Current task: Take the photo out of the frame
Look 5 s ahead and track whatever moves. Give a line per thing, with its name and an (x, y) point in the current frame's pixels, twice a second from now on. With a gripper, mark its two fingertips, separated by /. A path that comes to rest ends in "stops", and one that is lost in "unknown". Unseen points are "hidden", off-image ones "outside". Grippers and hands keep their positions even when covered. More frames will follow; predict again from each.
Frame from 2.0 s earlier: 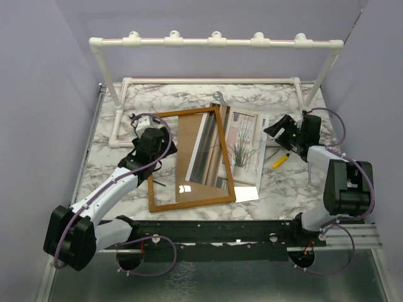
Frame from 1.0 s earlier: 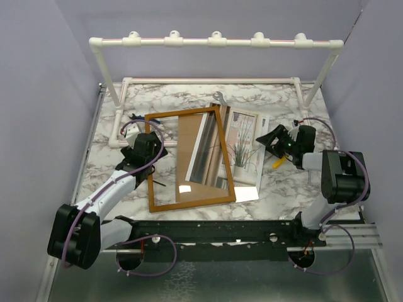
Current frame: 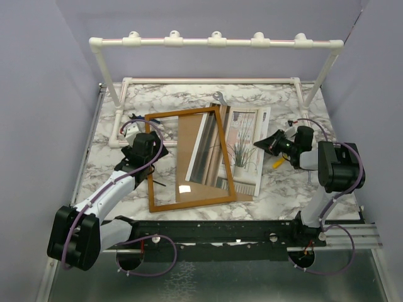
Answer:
photo print of a plant by a window: (231, 147) (238, 143) (255, 137) (272, 133) (285, 133) (296, 127) (281, 119) (271, 135) (273, 149) (284, 150) (285, 151)
robot's left gripper: (143, 156)/(162, 146) (143, 156)/(162, 146) (145, 156)/(163, 147) (152, 153)/(170, 144) (156, 154)/(174, 145) (162, 154)/(180, 146) (160, 153)/(178, 146) (160, 154)/(178, 147) (161, 152)/(179, 144) (162, 152)/(180, 144) (153, 151)/(172, 142)
robot's right gripper: (255, 144)/(255, 144) (263, 135)/(263, 135) (285, 129)/(285, 129) (302, 117)/(302, 117) (312, 119)/(312, 119) (316, 116)/(316, 116) (292, 104)/(292, 104) (288, 113)/(288, 113) (299, 135)/(299, 135) (308, 132)/(316, 132) (303, 116)/(325, 121)

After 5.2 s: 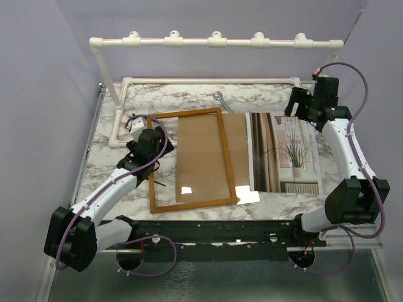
wooden picture frame: (189, 159) (189, 159) (189, 159) (192, 159) (200, 159) (209, 158) stops
robot's left gripper: (149, 151)/(168, 142) (148, 155)/(167, 146) (146, 158)/(162, 151) (151, 155)/(158, 152) (158, 153)/(163, 151) (170, 151)/(175, 149) (170, 150)/(178, 147) (167, 153)/(181, 147) (175, 152)/(183, 149) (176, 150)/(180, 148) (171, 151)/(177, 149)
robot's right gripper: (284, 111)/(304, 116) (246, 124)/(258, 127) (238, 125)/(249, 128) (237, 126)/(247, 129) (238, 128)/(248, 131) (240, 136)/(250, 138) (242, 142)/(249, 142) (245, 142)/(249, 142) (245, 142)/(250, 142) (247, 141)/(251, 141) (240, 141)/(249, 142)

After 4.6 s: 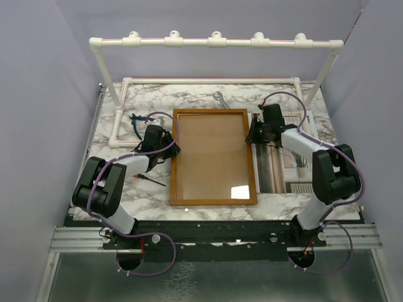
wooden picture frame: (212, 157) (210, 157) (210, 157) (209, 158) (209, 158) (213, 159) (210, 157) (208, 157) (203, 155) (199, 152) (198, 152)
brown backing board: (213, 157) (213, 157) (213, 157) (213, 157) (213, 157) (214, 157) (212, 157) (209, 157) (205, 155) (202, 153) (201, 153)
clear glass pane: (214, 157) (214, 158) (213, 158) (213, 158) (213, 158) (215, 158) (212, 157) (210, 157) (207, 156) (203, 154) (202, 154)
robot's left gripper: (175, 150)/(179, 149) (170, 152)/(177, 149) (165, 151)/(176, 147) (164, 158)/(174, 153) (170, 160)/(174, 158) (174, 162)/(179, 160) (171, 158)/(176, 156) (169, 158)/(177, 155) (166, 155)/(172, 153) (158, 153)/(165, 150) (159, 153)/(166, 150)
robot's right gripper: (246, 141)/(250, 141) (239, 140)/(251, 142) (233, 134)/(250, 136) (232, 141)/(249, 143) (231, 145)/(248, 148) (233, 151)/(250, 155) (230, 154)/(245, 159) (231, 155)/(243, 160) (229, 154)/(239, 157) (222, 151)/(232, 154) (220, 146)/(237, 150)

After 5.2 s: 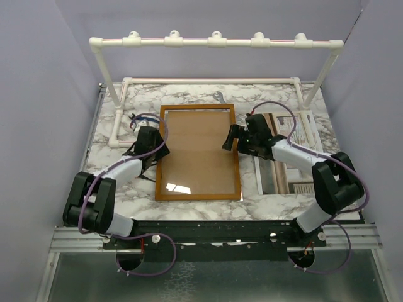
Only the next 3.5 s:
robot's left gripper: (156, 154)/(167, 148) (150, 151)/(168, 142) (155, 155)/(173, 149) (148, 148)/(168, 143) (149, 147)/(169, 143) (137, 146)/(159, 141) (123, 148)/(144, 141) (120, 146)/(141, 140)
robot's right gripper: (223, 147)/(241, 151) (237, 146)/(256, 147) (259, 146)/(279, 146) (269, 149)/(289, 150) (264, 149)/(285, 148) (283, 140)/(303, 144) (282, 141)/(301, 144) (281, 138)/(301, 140)

